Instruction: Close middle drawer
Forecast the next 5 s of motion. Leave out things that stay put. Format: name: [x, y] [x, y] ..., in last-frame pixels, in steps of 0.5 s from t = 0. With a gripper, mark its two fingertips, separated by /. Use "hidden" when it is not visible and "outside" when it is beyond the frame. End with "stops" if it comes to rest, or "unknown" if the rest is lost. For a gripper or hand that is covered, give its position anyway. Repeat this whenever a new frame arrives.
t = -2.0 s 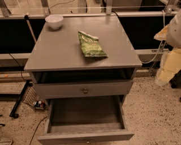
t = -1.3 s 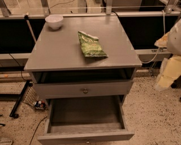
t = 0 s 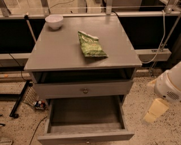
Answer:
robot gripper: [144, 123]/[147, 85] [135, 132]/[144, 99] [132, 136]/[142, 104] [130, 137]/[142, 107] [126, 138]/[142, 116] [125, 140]/[141, 120] [124, 142]/[140, 123] [121, 144]/[135, 132] [118, 144]/[132, 136] [117, 144]/[129, 139] [116, 144]/[126, 140]

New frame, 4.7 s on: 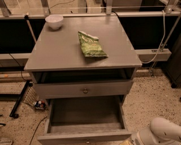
grey wooden drawer with knob: [86, 119] [86, 119] [86, 119] [86, 118] [86, 116] [86, 110] [86, 109] [86, 109] [86, 107] [85, 105] [85, 102]
robot gripper: [117, 144]/[128, 140] [115, 144]/[125, 140] [114, 144]/[122, 140] [113, 141]/[119, 137] [112, 137]/[117, 133] [110, 132]/[115, 129] [108, 130]/[113, 127] [107, 128]/[112, 125] [106, 125]/[110, 122] [105, 122]/[109, 119] [104, 118]/[108, 116]

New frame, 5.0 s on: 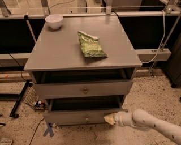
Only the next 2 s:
grey wooden drawer with knob: [85, 102] [85, 98] [85, 97] stops
robot gripper: [104, 118]/[108, 116] [104, 112]/[108, 110] [104, 111]/[108, 109] [106, 111]/[109, 109] [107, 111]/[111, 109]

